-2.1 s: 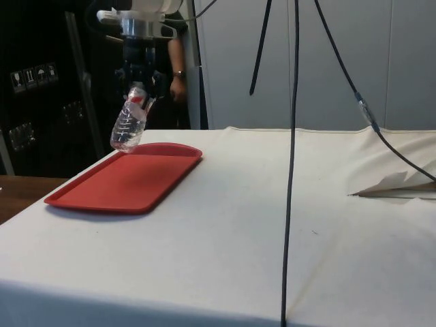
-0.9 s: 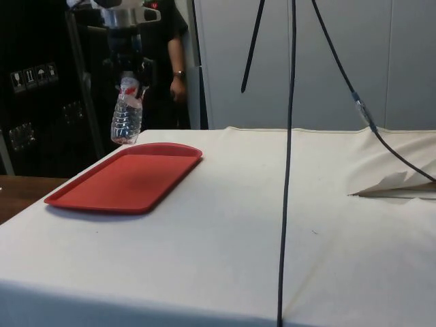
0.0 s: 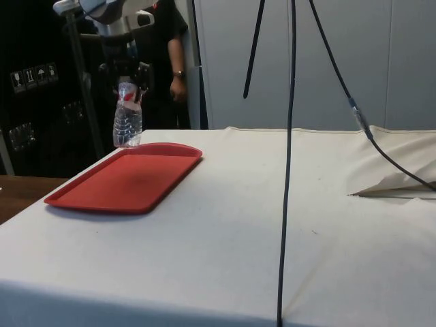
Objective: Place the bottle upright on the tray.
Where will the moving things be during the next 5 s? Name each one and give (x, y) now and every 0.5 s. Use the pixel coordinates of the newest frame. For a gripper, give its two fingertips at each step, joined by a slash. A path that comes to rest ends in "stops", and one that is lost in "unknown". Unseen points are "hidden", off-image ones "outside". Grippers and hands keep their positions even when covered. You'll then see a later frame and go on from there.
clear plastic bottle: (128, 109) (130, 114) (135, 117) (137, 115) (136, 114) (134, 112) (133, 114) (130, 118) (131, 121) (136, 125) (138, 129)
black robot gripper: (116, 97)/(138, 102) (118, 103)/(139, 107) (123, 108)/(144, 110) (125, 108)/(146, 109) (123, 108)/(144, 107) (120, 107)/(141, 105) (119, 109)/(140, 107) (116, 113)/(137, 110) (117, 117)/(138, 114) (122, 121)/(142, 118) (124, 125)/(144, 121)

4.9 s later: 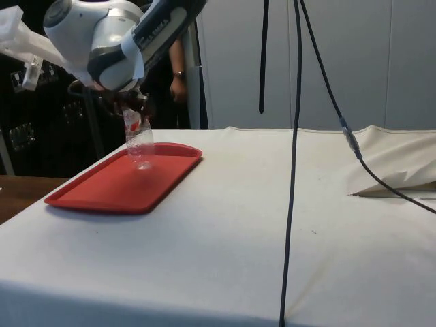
black robot gripper: (123, 125)/(144, 121) (124, 126)/(145, 123) (124, 127)/(146, 124) (120, 127)/(152, 124) (114, 124)/(154, 119) (110, 116)/(151, 110) (106, 108)/(147, 102) (102, 100)/(144, 96) (99, 93)/(140, 90) (95, 86)/(136, 86) (93, 78)/(134, 79)

